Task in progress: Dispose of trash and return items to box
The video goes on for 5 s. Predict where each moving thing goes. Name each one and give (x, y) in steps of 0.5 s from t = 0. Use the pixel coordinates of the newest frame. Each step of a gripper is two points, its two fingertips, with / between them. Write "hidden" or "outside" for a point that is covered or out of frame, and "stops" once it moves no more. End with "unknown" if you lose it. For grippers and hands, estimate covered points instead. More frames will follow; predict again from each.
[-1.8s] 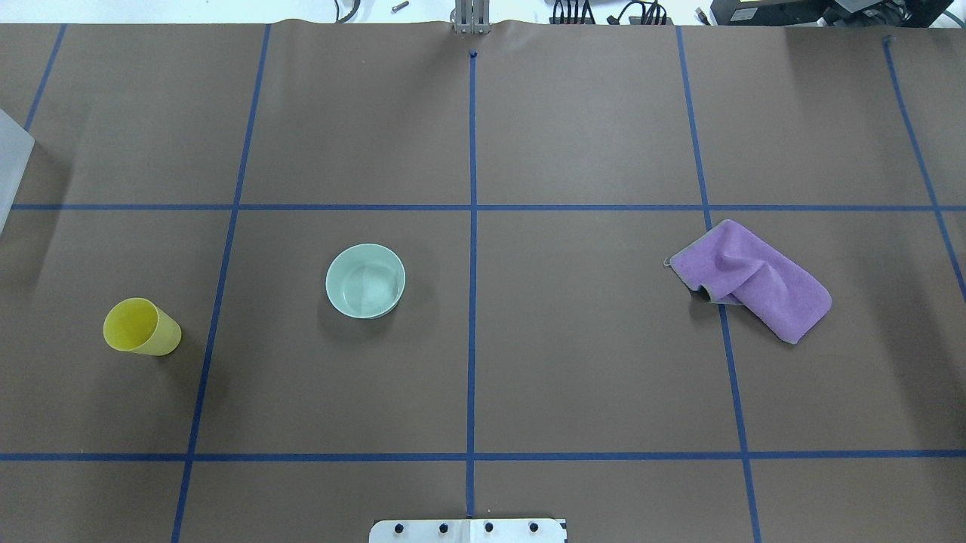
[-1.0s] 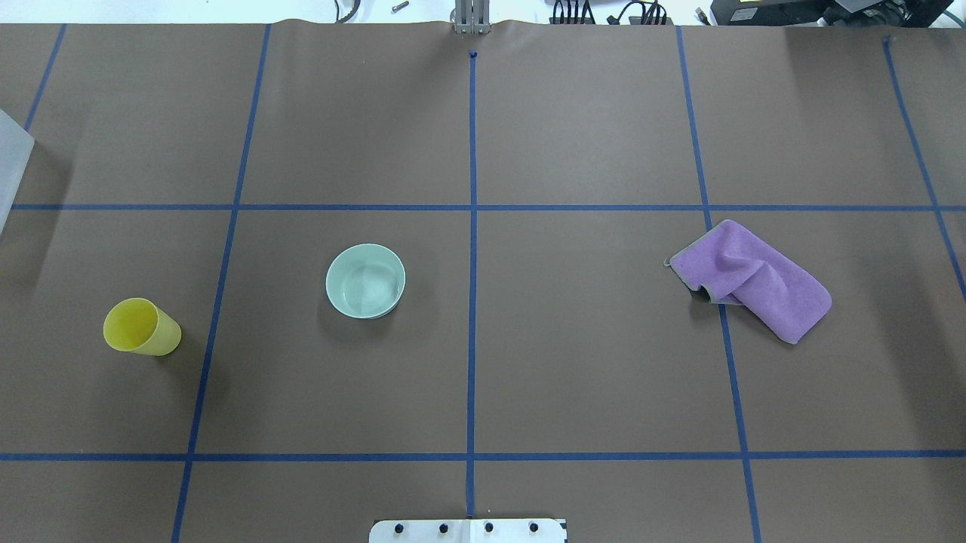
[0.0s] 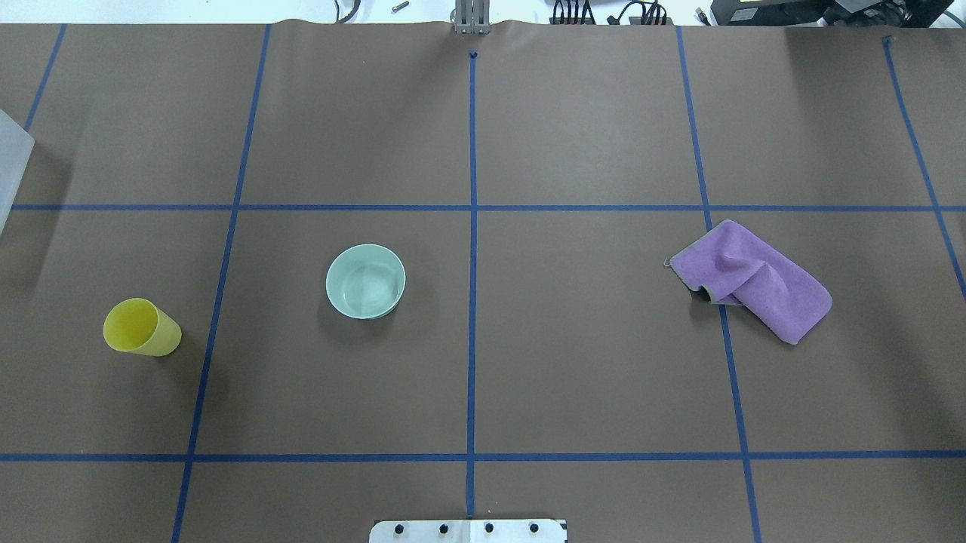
yellow cup: (142, 327) (142, 327) (142, 327) (143, 326) (146, 320) (61, 279) (3, 250) hidden hidden hidden hidden
robot's left gripper: outside outside/(54, 258) (74, 298)/(129, 302) (116, 319)/(142, 322) (130, 319)/(132, 319) (29, 265)/(31, 265) outside outside outside outside outside

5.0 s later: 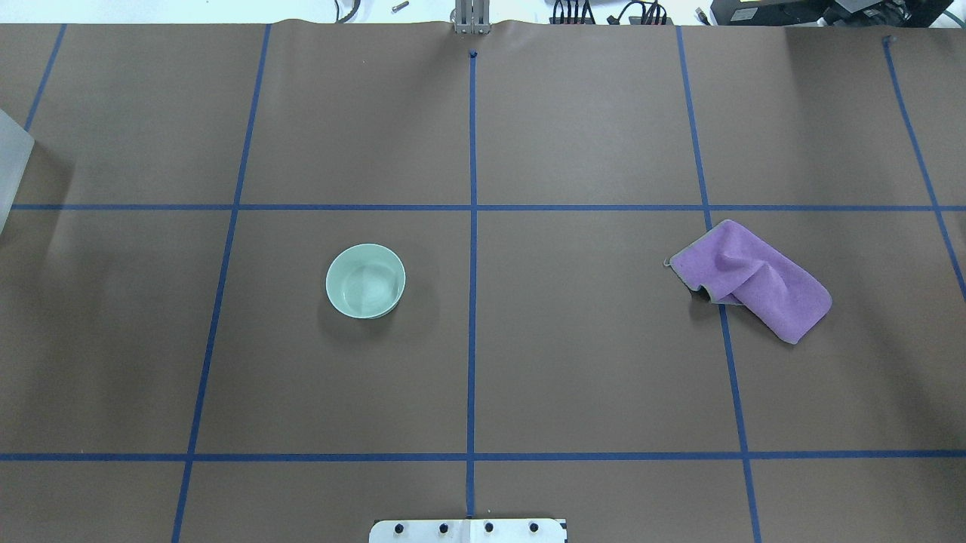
pale green bowl: (365, 281) (365, 281) (365, 281) (365, 281) (365, 281) (372, 286) (323, 255) (236, 198) (50, 143) hidden hidden
robot's left gripper: outside outside (31, 162)/(96, 161) (239, 256)/(300, 255) (289, 295)/(344, 296) (337, 299)/(353, 299) (337, 270)/(339, 270) (224, 203)/(225, 204) (4, 135)/(6, 136) outside outside
robot's right gripper: outside outside outside outside (935, 227)/outside (928, 231)/outside (925, 230)/outside (912, 230)/outside stops

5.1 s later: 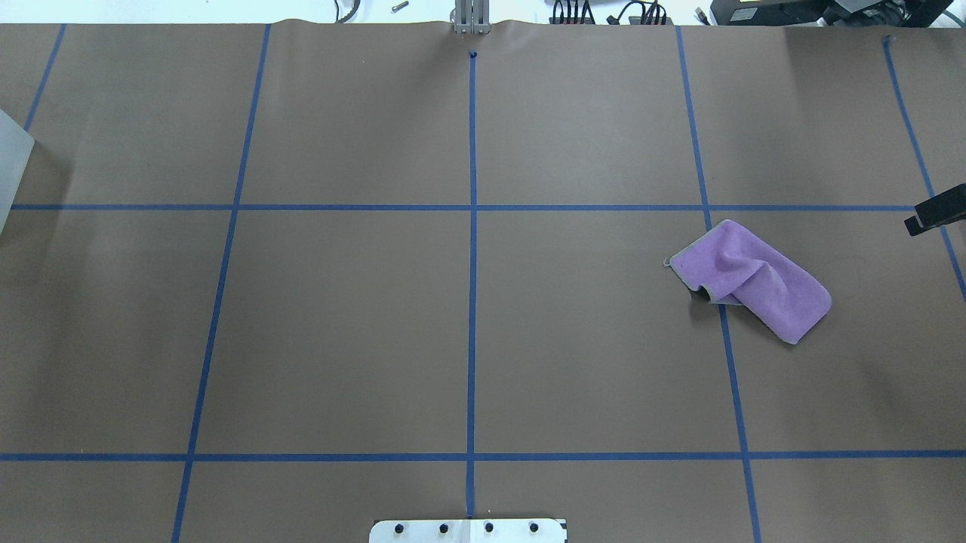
robot's right gripper: (913, 228)/outside (912, 227)/outside (911, 227)/outside (910, 227)/outside (909, 226)/outside (882, 205)/(948, 199) (790, 204)/(855, 203) (739, 208)/(790, 212) (751, 230)/(791, 237) (745, 253)/(782, 258) (760, 260)/(775, 262)

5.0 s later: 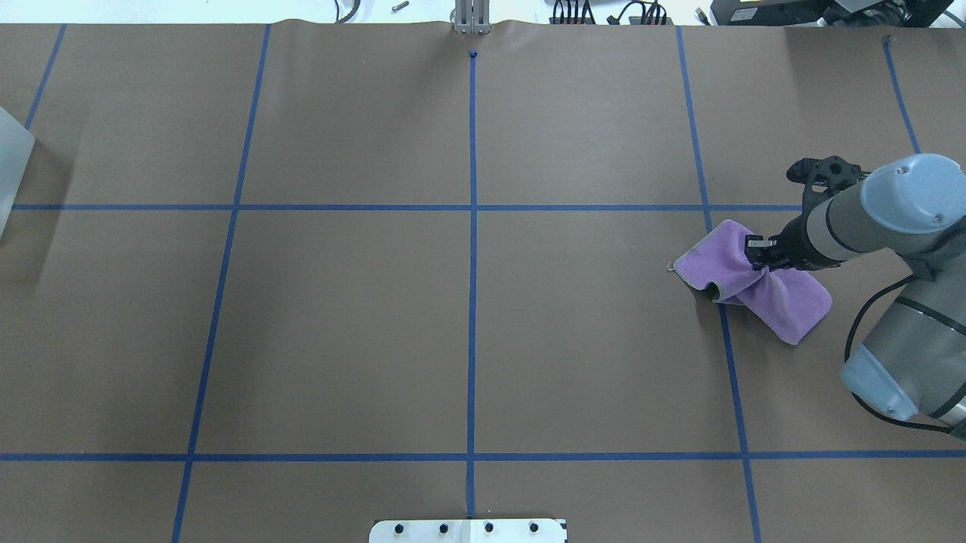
purple cloth: (755, 281) (759, 266) (806, 229) hidden hidden hidden hidden hidden hidden hidden hidden
robot's right gripper: (759, 260)/(776, 262) (771, 241)/(772, 241) (837, 197)/(839, 198) outside outside outside outside outside outside outside outside

